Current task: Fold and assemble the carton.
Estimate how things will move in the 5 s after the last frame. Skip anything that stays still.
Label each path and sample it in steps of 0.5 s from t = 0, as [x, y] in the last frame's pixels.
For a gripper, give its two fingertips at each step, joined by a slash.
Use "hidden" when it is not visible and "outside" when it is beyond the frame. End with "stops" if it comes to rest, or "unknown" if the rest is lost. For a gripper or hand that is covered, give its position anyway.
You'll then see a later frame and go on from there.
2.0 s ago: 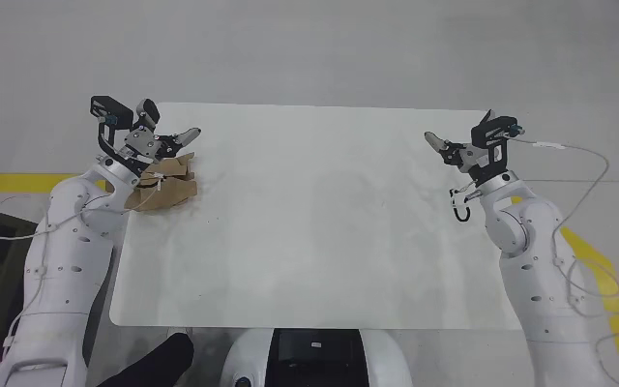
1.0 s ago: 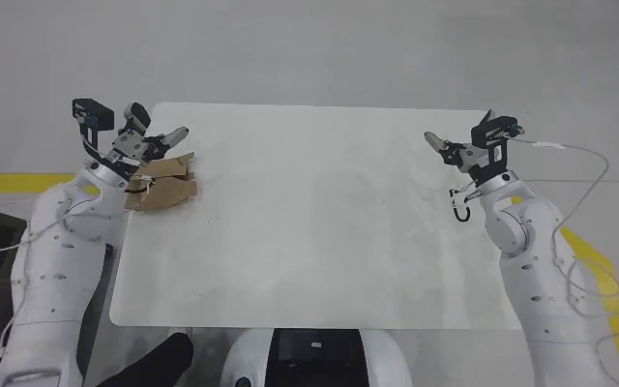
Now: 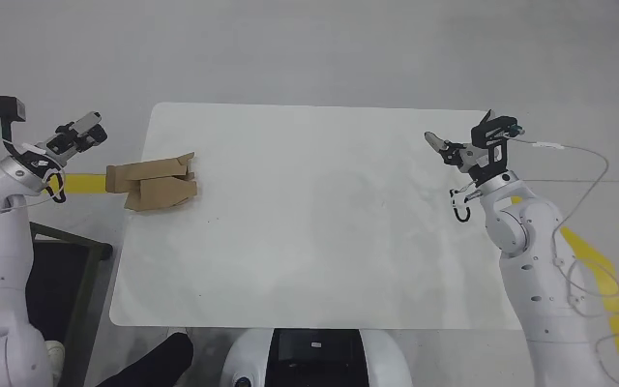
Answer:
brown cardboard carton: [156, 182] [156, 182] [156, 182] [156, 182] [156, 182] [156, 182] [153, 171] [155, 139] [197, 119] [254, 145] [275, 176]
robot's left gripper: [99, 126]/[95, 114] [99, 126]/[95, 114] [75, 154]/[67, 130] [75, 173]/[66, 140] [99, 191]/[98, 156] [120, 193]/[123, 160] [118, 166]/[118, 163] [106, 117]/[106, 117] [153, 71]/[153, 71] [230, 116]/[230, 116] [252, 137]/[252, 137]

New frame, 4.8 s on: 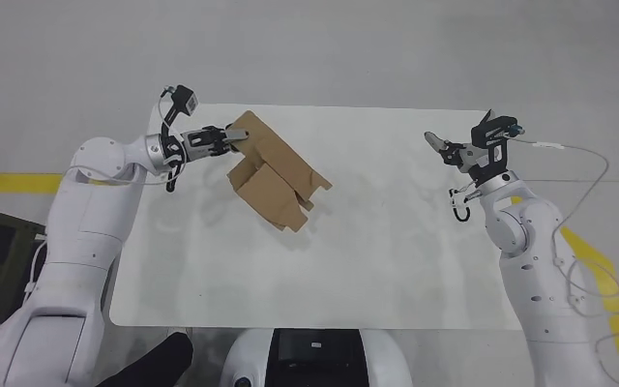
brown cardboard carton: [275, 173] [277, 179] [283, 192] [289, 205] [293, 216] [296, 228] [300, 239] [301, 241] [300, 238] [318, 187] [323, 166]
robot's left gripper: [249, 133]/[249, 133] [252, 137]/[252, 137] [253, 137]/[253, 137] [273, 160]/[273, 160] [284, 174]/[284, 174] [288, 177]/[288, 177] [293, 188]/[293, 188] [296, 189]/[296, 189] [292, 182]/[292, 181] [269, 168]/[256, 145] [273, 169]/[262, 147]
robot's right gripper: [423, 137]/[480, 113] [423, 137]/[480, 113] [416, 142]/[470, 119] [383, 161]/[392, 146] [369, 177]/[353, 172] [358, 185]/[345, 187] [327, 211]/[323, 215] [310, 220]/[309, 222] [306, 221]/[306, 221] [332, 169]/[331, 170] [346, 157]/[346, 158]

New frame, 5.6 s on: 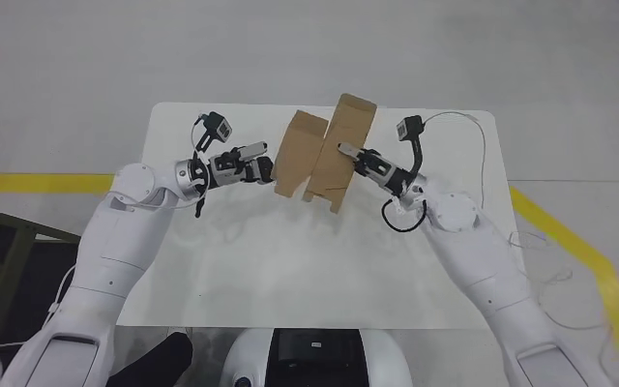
brown cardboard carton: [324, 154] [325, 143] [322, 140] [317, 143] [312, 146] [308, 174] [315, 203] [320, 208] [322, 212] [324, 217] [325, 220]
robot's left gripper: [275, 169]/[264, 145] [278, 168]/[264, 140] [281, 164]/[273, 138] [284, 153]/[281, 142] [275, 143]/[275, 142] [276, 172]/[276, 172] [284, 192]/[284, 191] [287, 194]/[287, 193] [292, 199]/[292, 199] [293, 203]/[293, 203] [294, 205]/[294, 205]
robot's right gripper: [339, 145]/[339, 145] [349, 130]/[349, 130] [333, 140]/[333, 140] [332, 139]/[332, 140] [341, 131]/[340, 144] [375, 149]/[370, 162] [374, 190]/[371, 195] [374, 188]/[370, 193] [367, 199]/[364, 206] [360, 213]/[359, 218] [352, 221]/[351, 224]

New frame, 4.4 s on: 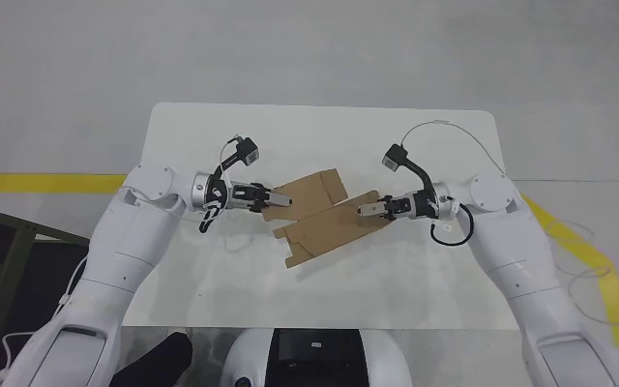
brown cardboard carton: [324, 217] [325, 221] [325, 220] [326, 219] [327, 217] [332, 207] [325, 209] [319, 212] stops
robot's left gripper: [292, 202]/[293, 202] [294, 205]/[294, 205] [293, 205]/[293, 205] [293, 206]/[293, 206] [290, 209]/[291, 201] [282, 208]/[277, 194] [280, 206]/[270, 194] [280, 201]/[270, 180] [280, 204]/[273, 182] [283, 204]/[283, 186] [284, 199]/[287, 186]
robot's right gripper: [361, 211]/[359, 216] [353, 220]/[353, 223] [349, 223]/[348, 225] [348, 224]/[348, 225] [351, 220]/[351, 220] [354, 214]/[354, 214] [350, 213]/[350, 213] [343, 218]/[343, 218] stops

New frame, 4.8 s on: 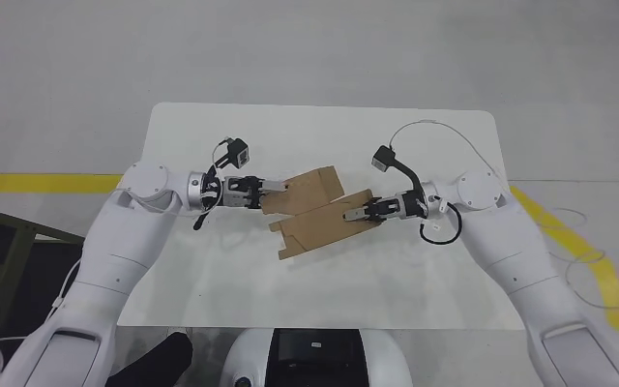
brown cardboard carton: [318, 212] [315, 214] [312, 217] [309, 220] [310, 224] [311, 229] [315, 229] [319, 227] [321, 225] stops
robot's left gripper: [283, 201]/[286, 185] [286, 194]/[287, 192] [287, 194]/[287, 194] [291, 204]/[291, 204] [294, 215]/[294, 215] stops
robot's right gripper: [343, 217]/[343, 217] [343, 214]/[343, 214] [367, 182]/[363, 188] [366, 206]/[343, 209] [347, 212]/[331, 215] [338, 214]/[319, 223] [339, 201]/[314, 216] [346, 199]/[321, 214] [330, 202]/[315, 211] [315, 211]/[313, 213] [312, 213]/[312, 213]

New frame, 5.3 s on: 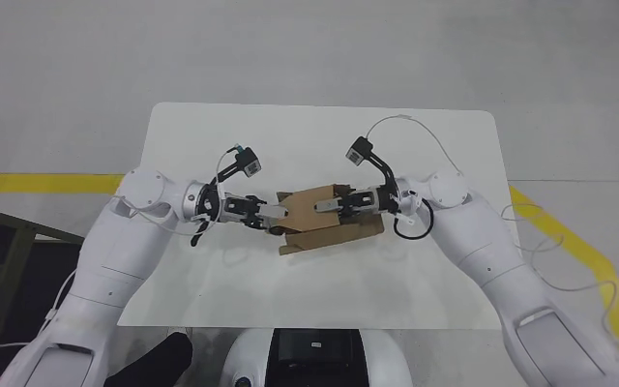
brown cardboard carton: [323, 220] [320, 221] [316, 224] [317, 223] [319, 221] [316, 228] [313, 229] [316, 212] [318, 196] [317, 186] [313, 185]
robot's left gripper: [288, 223]/[285, 213] [287, 220]/[272, 206] [300, 217]/[293, 202] [298, 223]/[291, 213] [283, 205]/[268, 188] [280, 199]/[267, 180] [284, 209]/[271, 193] [280, 206]/[265, 190] [287, 213]/[275, 199] [296, 223]/[287, 210] [299, 224]/[292, 209]
robot's right gripper: [315, 207]/[315, 207] [312, 206]/[312, 206] [303, 214]/[303, 214] [304, 213]/[304, 213] [309, 207]/[309, 207] [306, 218]/[306, 218] [300, 227]/[300, 227] [310, 206]/[310, 207] [313, 187]/[313, 187] [315, 173]/[315, 173] [309, 175]/[308, 175]

